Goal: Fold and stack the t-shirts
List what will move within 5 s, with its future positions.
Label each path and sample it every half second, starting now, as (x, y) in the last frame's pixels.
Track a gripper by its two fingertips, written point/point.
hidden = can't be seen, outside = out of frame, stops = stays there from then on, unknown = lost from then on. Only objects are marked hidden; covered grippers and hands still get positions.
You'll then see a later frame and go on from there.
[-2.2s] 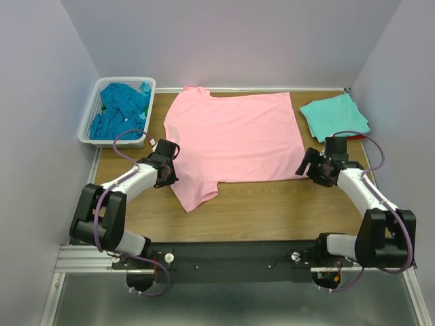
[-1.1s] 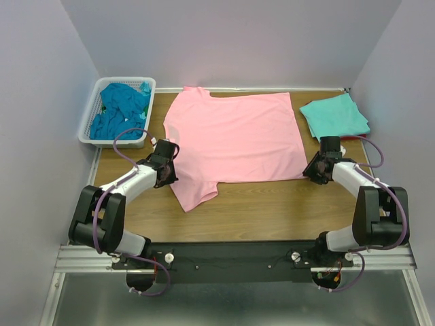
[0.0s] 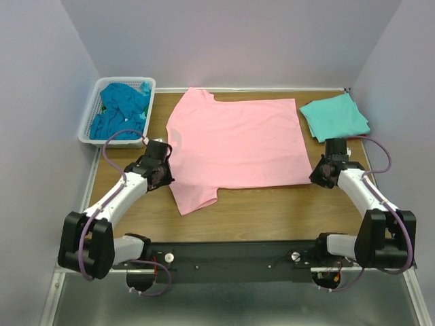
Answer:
pink t-shirt: (233, 147) (231, 147) (231, 142) (231, 140) stops
robot's left gripper: (168, 181)/(168, 181) (161, 183)/(161, 183) (164, 159)/(164, 159) (164, 156)/(164, 156) (165, 155)/(165, 155) (165, 155)/(165, 155) (155, 152)/(165, 149) (147, 162)/(157, 158) (135, 155)/(145, 150) stops
robot's right gripper: (313, 181)/(313, 181) (314, 184)/(314, 184) (312, 159)/(312, 159) (308, 150)/(308, 150) (305, 152)/(305, 152) (303, 152)/(303, 152) (294, 138)/(307, 143) (230, 153)/(242, 150) (183, 182)/(190, 174) (180, 183)/(182, 180) (183, 172)/(183, 172)

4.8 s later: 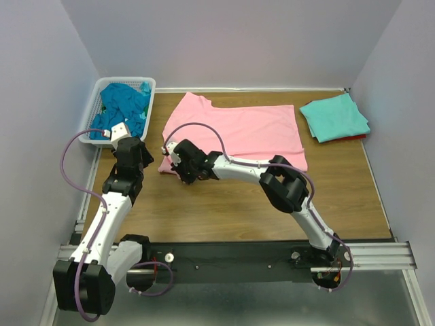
pink t-shirt: (231, 139) (232, 138) (232, 138) (232, 138) (232, 138) (232, 138) (236, 135) (241, 132) (241, 132) (241, 132) (237, 135)
robot's left gripper: (134, 156)/(145, 151) (136, 157)/(146, 152) (138, 158)/(148, 153) (140, 160)/(151, 155) (147, 158)/(156, 155) (168, 159)/(174, 157) (167, 163)/(174, 160) (163, 158)/(170, 154) (170, 152)/(176, 147) (172, 155)/(172, 155) (164, 164)/(164, 164)
robot's right gripper: (182, 179)/(182, 179) (183, 153)/(183, 153) (189, 138)/(189, 138) (188, 124)/(196, 116) (199, 125)/(208, 120) (183, 146)/(189, 144) (216, 130)/(223, 132) (248, 136)/(255, 138) (283, 146)/(291, 152) (295, 155)/(302, 163) (301, 158)/(307, 167)

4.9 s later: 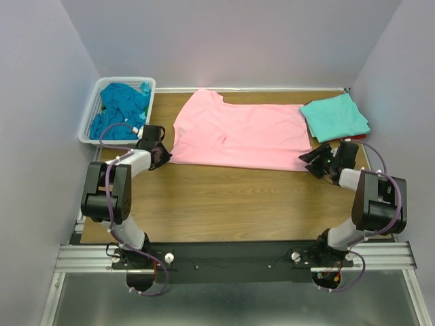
pink t-shirt: (238, 134) (234, 140) (233, 141) (230, 148) (233, 160) stops
robot's left gripper: (166, 159)/(166, 159) (151, 171)/(157, 167) (175, 155)/(180, 152) (172, 171)/(178, 169) (164, 187)/(171, 184) (153, 146)/(160, 144) (158, 131)/(163, 130) (159, 126)/(165, 126) (162, 129)/(167, 129) (168, 129)/(176, 128) (173, 131)/(180, 131)
robot's right gripper: (301, 157)/(307, 166) (297, 165)/(303, 173) (287, 156)/(294, 164) (287, 166)/(295, 174) (289, 185)/(299, 196) (301, 150)/(313, 157) (298, 133)/(306, 135) (296, 130)/(303, 130) (297, 128)/(298, 128) stops

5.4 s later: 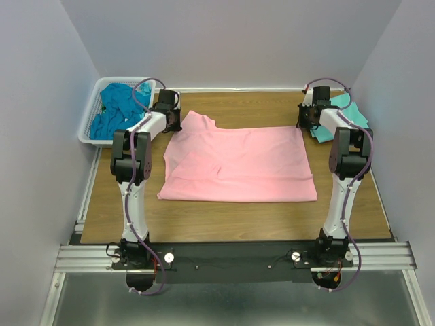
pink t-shirt: (236, 162) (236, 162) (236, 162) (237, 163) (237, 167) (238, 171) stops
robot's left gripper: (175, 130)/(178, 130) (177, 130)/(177, 130) (175, 123)/(175, 123) (172, 131)/(172, 131) (169, 135)/(169, 135) (167, 147)/(167, 147) (167, 157)/(167, 157) (167, 159)/(168, 159) (156, 151)/(172, 150) stops
robot's right gripper: (297, 127)/(297, 127) (297, 127)/(297, 127) (299, 121)/(299, 121) (304, 124)/(304, 124) (308, 133)/(308, 133) (311, 145)/(311, 145) (308, 155)/(309, 156) (303, 155)/(309, 156) (268, 137)/(278, 138) (214, 137)/(222, 138) (194, 146)/(201, 147)

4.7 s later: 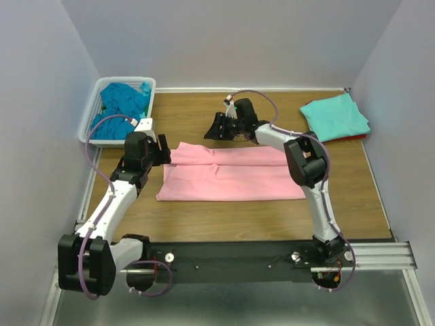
robot's left gripper: (153, 152)/(169, 151) (154, 152)/(170, 151) (155, 152)/(171, 151) (156, 152)/(171, 152) (156, 153)/(171, 152) (157, 153)/(172, 152) (157, 154)/(172, 153) (156, 153)/(171, 152) (155, 152)/(170, 151) (164, 155)/(178, 155) (171, 172)/(185, 170)
robot's right gripper: (204, 138)/(212, 139) (191, 151)/(195, 152) (191, 150)/(193, 150) (191, 150)/(191, 150) (192, 159)/(192, 159) (192, 177)/(193, 176) (196, 187)/(201, 182) (189, 160)/(191, 157) (188, 189)/(189, 188) (201, 164)/(203, 162) (198, 162)/(200, 161)

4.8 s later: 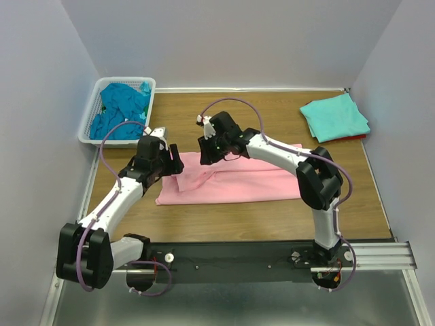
robot's left gripper: (169, 166)/(183, 165) (171, 176)/(185, 174) (174, 183)/(188, 181) (183, 190)/(186, 190) (190, 194)/(190, 194) (180, 199)/(194, 196) (183, 173)/(192, 171) (172, 177)/(180, 174) (169, 169)/(179, 166) (181, 189)/(190, 187) (180, 189)/(188, 187)
robot's right gripper: (201, 163)/(205, 161) (205, 173)/(207, 172) (220, 180)/(221, 179) (217, 180)/(219, 179) (216, 179)/(218, 178) (220, 177)/(222, 176) (278, 149)/(281, 150) (300, 165)/(302, 167) (294, 158)/(296, 159) (215, 170)/(217, 170) (215, 182)/(216, 183)

